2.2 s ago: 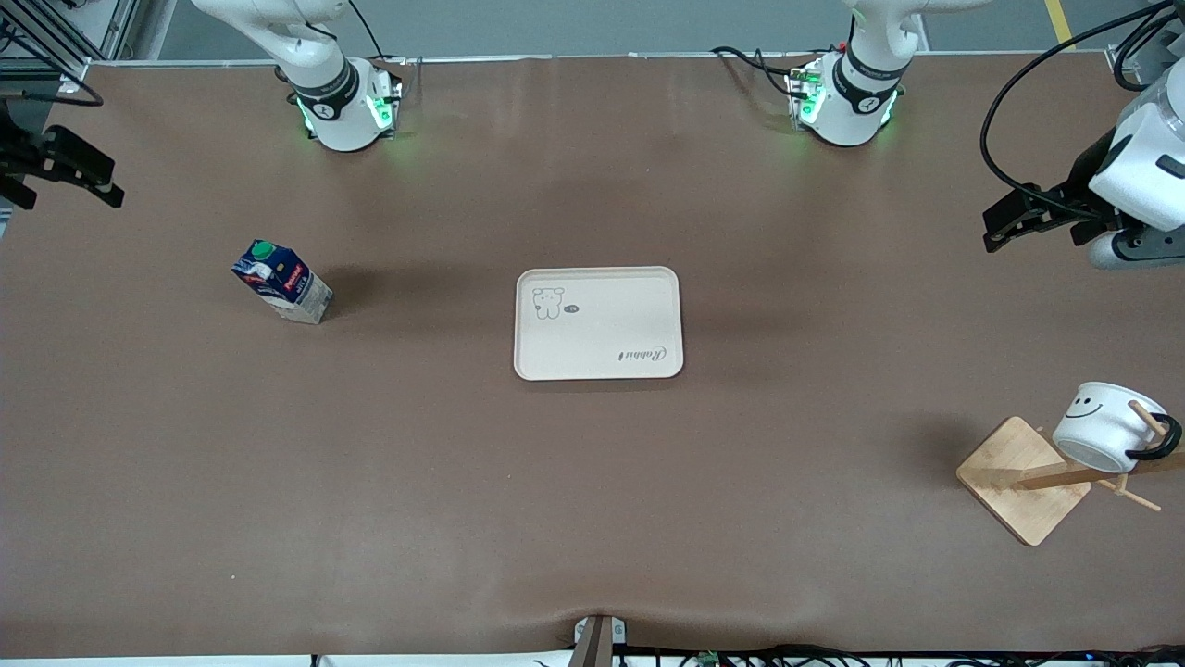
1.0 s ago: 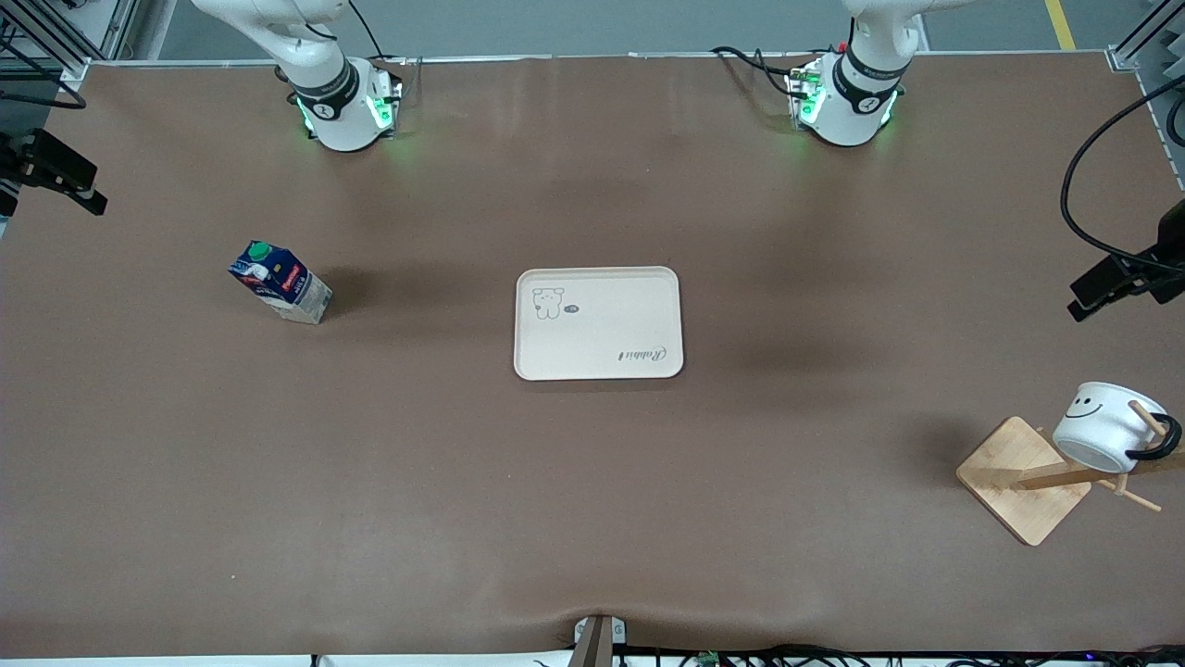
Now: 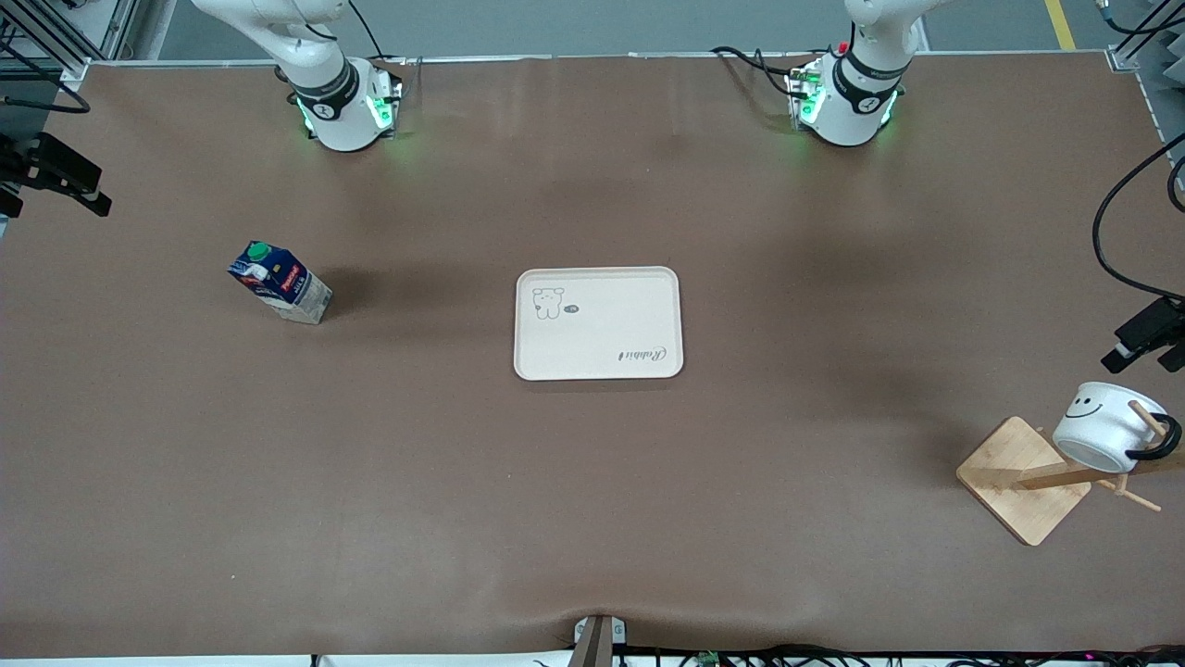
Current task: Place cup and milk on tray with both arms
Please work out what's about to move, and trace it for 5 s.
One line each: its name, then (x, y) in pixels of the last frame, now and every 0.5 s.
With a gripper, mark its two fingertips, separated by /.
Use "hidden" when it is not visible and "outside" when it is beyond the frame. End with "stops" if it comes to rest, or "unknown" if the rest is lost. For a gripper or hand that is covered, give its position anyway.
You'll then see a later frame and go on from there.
white smiley mug: (1111, 428) (1111, 428) (1111, 428) (1111, 429) (1114, 430) (1115, 429) (1114, 428) (1104, 419) (1069, 402) (1015, 385) (920, 359)
robot's left gripper: (1111, 368)/(1163, 366) (1098, 392)/(1147, 396) (1096, 406)/(1141, 410) (1091, 413)/(1129, 416) (1091, 417)/(1114, 419) (1092, 418)/(1097, 419) (1086, 422)/(1090, 423) (1070, 413)/(1075, 414) (1050, 393)/(1054, 393) (982, 378)/(987, 377) (889, 355)/(894, 354)
robot's right gripper: (23, 212)/(107, 211) (26, 209)/(109, 208) (30, 209)/(113, 207) (45, 221)/(127, 218) (77, 259)/(150, 257) (113, 285)/(180, 283) (129, 276)/(194, 274) (172, 250)/(230, 262) (201, 246)/(258, 257) (218, 250)/(272, 260) (226, 248)/(278, 258)

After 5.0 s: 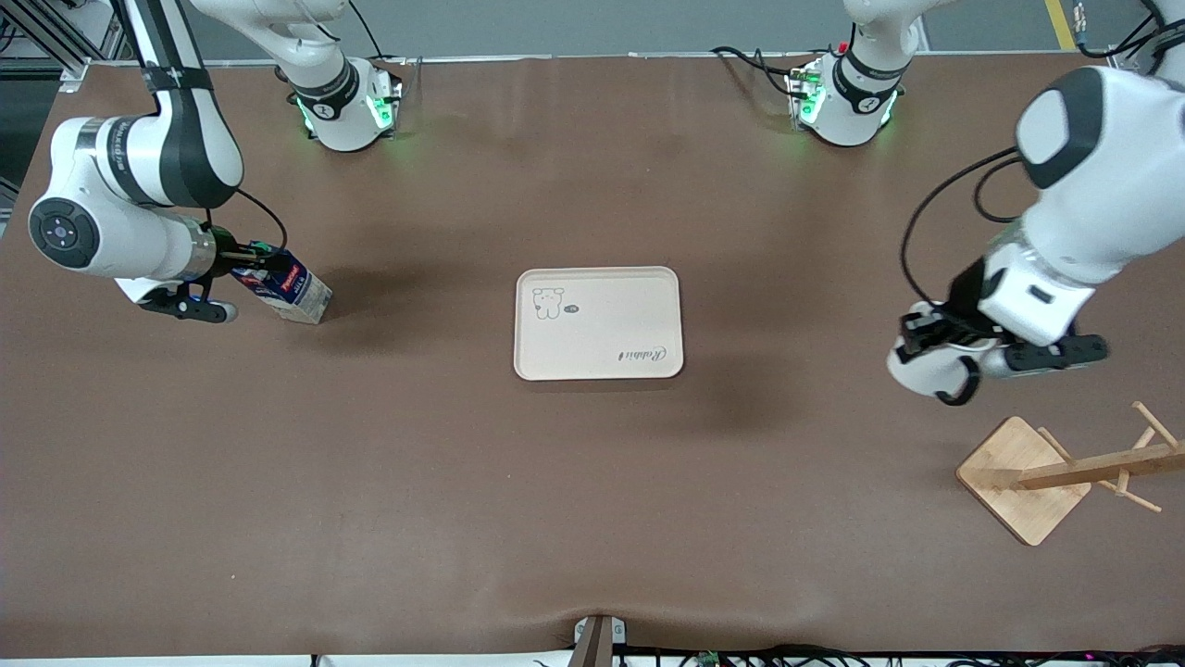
blue milk carton: (283, 282) (283, 282) (279, 278) (275, 274) (270, 271) (317, 271) (365, 271) (419, 272) (481, 275) (544, 278) (560, 283)
white smiley mug: (931, 361) (813, 339) hidden hidden hidden hidden hidden hidden hidden (650, 308) (650, 308)
robot's left gripper: (902, 356)/(907, 356) (784, 334)/(789, 333) (701, 318)/(706, 317) (652, 310)/(656, 309) (633, 299)/(637, 298) (637, 302)/(641, 301) (631, 304)/(635, 303) (622, 303)/(627, 302) (607, 321)/(640, 311) (634, 352)/(684, 331) (767, 368)/(821, 342)
robot's right gripper: (227, 248)/(279, 258) (228, 251)/(269, 260) (238, 253)/(263, 257) (228, 248)/(250, 251) (225, 239)/(249, 241) (242, 232)/(268, 232) (302, 231)/(328, 230) (402, 228)/(427, 229) (455, 233)/(479, 236) (515, 245)/(537, 249) (531, 253)/(553, 256)

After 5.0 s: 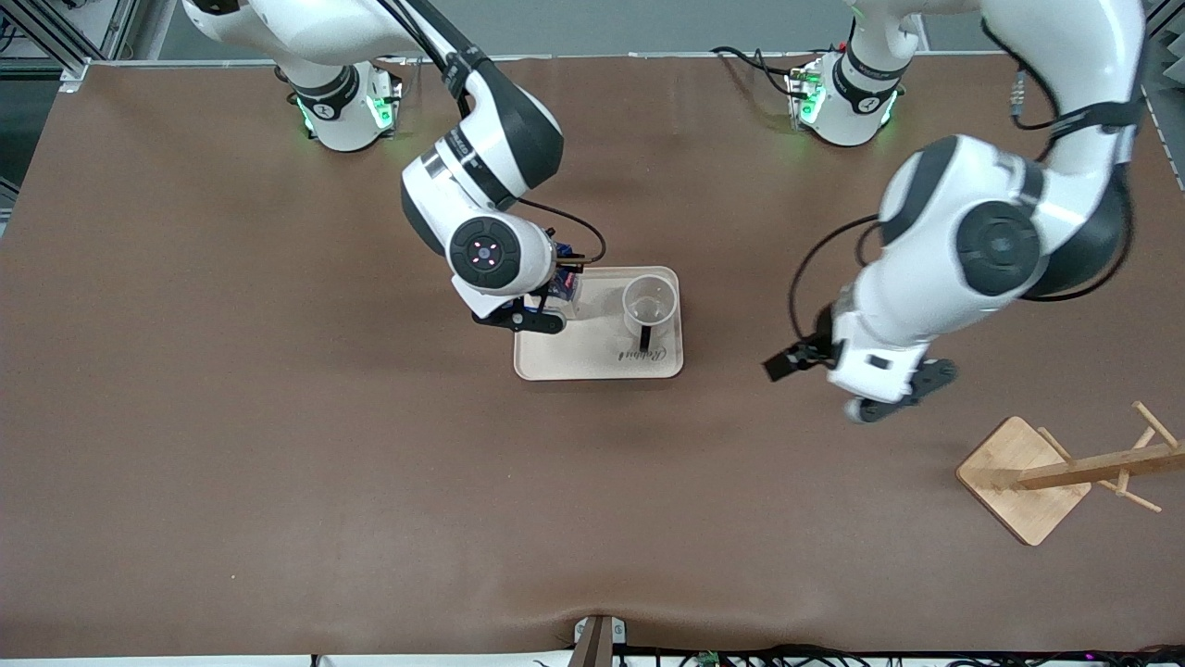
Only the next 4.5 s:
robot's left gripper: (774, 369)/(827, 342) (878, 381)/(931, 353) (978, 367)/(1042, 339) (1001, 322)/(1074, 295) (1031, 301)/(1111, 281) (1000, 250)/(1079, 238) (996, 236)/(1075, 232) stops
robot's right gripper: (531, 254)/(553, 257) (542, 259)/(566, 262) (523, 262)/(576, 268) (480, 253)/(538, 262) (348, 257)/(412, 278) (208, 263)/(286, 269) (86, 274)/(165, 274) (76, 239)/(150, 241) stops

